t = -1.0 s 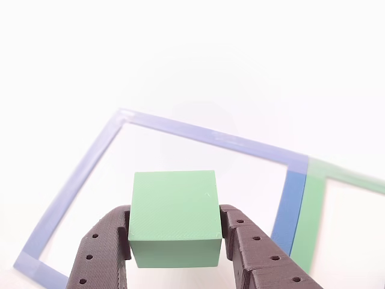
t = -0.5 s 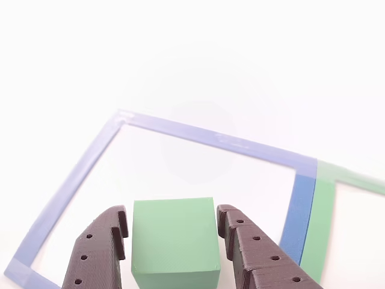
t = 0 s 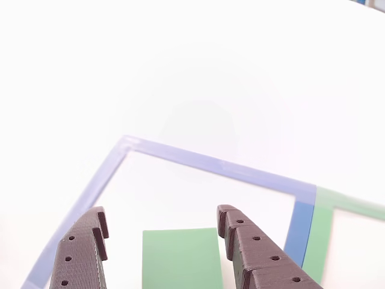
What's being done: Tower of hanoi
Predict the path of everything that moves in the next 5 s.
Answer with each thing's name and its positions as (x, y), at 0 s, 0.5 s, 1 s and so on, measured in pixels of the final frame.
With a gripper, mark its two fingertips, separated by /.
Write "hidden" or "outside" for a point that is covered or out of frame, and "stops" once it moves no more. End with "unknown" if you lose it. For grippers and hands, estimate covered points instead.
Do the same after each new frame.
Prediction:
green cube: (182, 276) (119, 259) (90, 221) (61, 184) (37, 154) hidden hidden hidden hidden hidden hidden
blue cube: hidden (315, 284) (262, 230) (210, 176) (165, 141) (150, 178) (135, 216) (141, 226) (154, 222) (158, 223) (182, 218)
black gripper: (101, 210)/(220, 208) (132, 209)/(221, 208) (131, 209)/(221, 208) (131, 209)/(220, 208) (125, 209)/(220, 208) (96, 212)/(220, 208) (66, 214)/(220, 208) (55, 215)/(220, 208) (63, 214)/(220, 208) (84, 211)/(220, 208) (132, 208)/(220, 208)

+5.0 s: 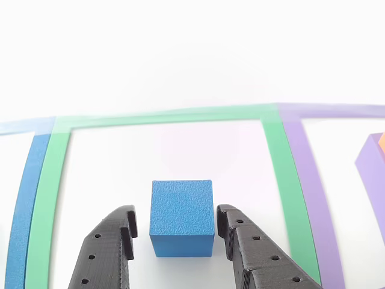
green cube: hidden hidden (0, 248) (60, 229) (157, 145) (192, 162) (196, 218) (193, 253) (178, 252) (178, 242) (179, 237)
black gripper: (132, 208)/(220, 208) (153, 209)/(221, 208) stops

